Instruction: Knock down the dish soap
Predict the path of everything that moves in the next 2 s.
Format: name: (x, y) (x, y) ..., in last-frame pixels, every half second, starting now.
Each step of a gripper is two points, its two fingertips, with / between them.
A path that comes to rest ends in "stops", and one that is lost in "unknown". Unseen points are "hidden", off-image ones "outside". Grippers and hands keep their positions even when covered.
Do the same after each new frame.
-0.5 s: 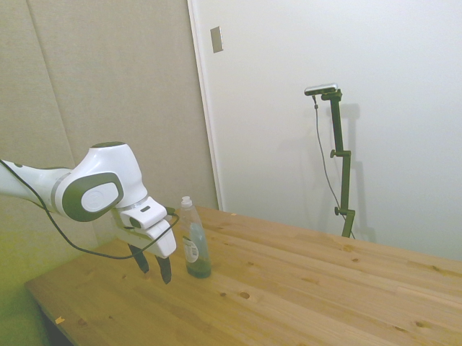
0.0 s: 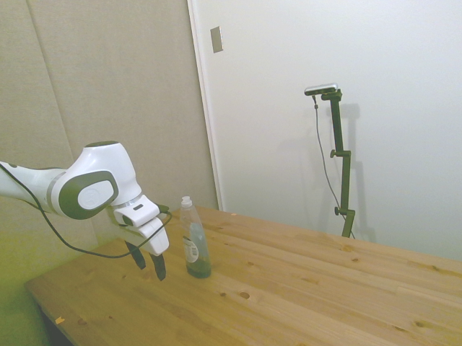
dish soap bottle: (195, 242) (195, 242) (199, 241) (204, 238) (207, 237)
gripper: (161, 274)/(144, 264) (159, 259)/(148, 252) (164, 249)/(160, 247) (185, 235)/(185, 235) (206, 226)/(206, 226)

